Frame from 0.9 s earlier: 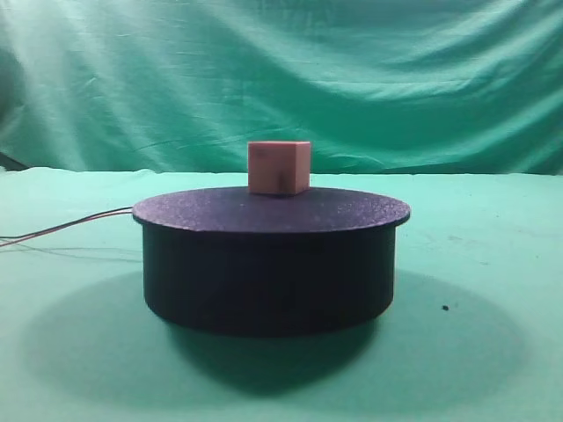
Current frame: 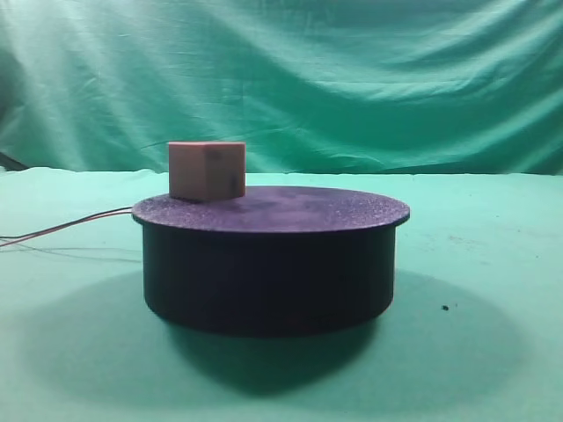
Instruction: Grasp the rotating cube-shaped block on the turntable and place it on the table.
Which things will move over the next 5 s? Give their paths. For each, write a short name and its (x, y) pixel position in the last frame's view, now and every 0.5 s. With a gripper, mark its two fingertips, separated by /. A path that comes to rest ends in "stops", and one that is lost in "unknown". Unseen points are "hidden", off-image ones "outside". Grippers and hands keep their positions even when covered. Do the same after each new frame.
reddish-brown cube block: (207, 171) (189, 175) (210, 181) (270, 182) (325, 181) (347, 176) (352, 160) (431, 194) (539, 253) (544, 261) (544, 261)
black robot gripper: outside outside outside outside (452, 93)/(476, 98) (353, 91)/(445, 114) (319, 127)/(394, 141) (411, 181)/(454, 182) (516, 227)/(550, 218) outside outside

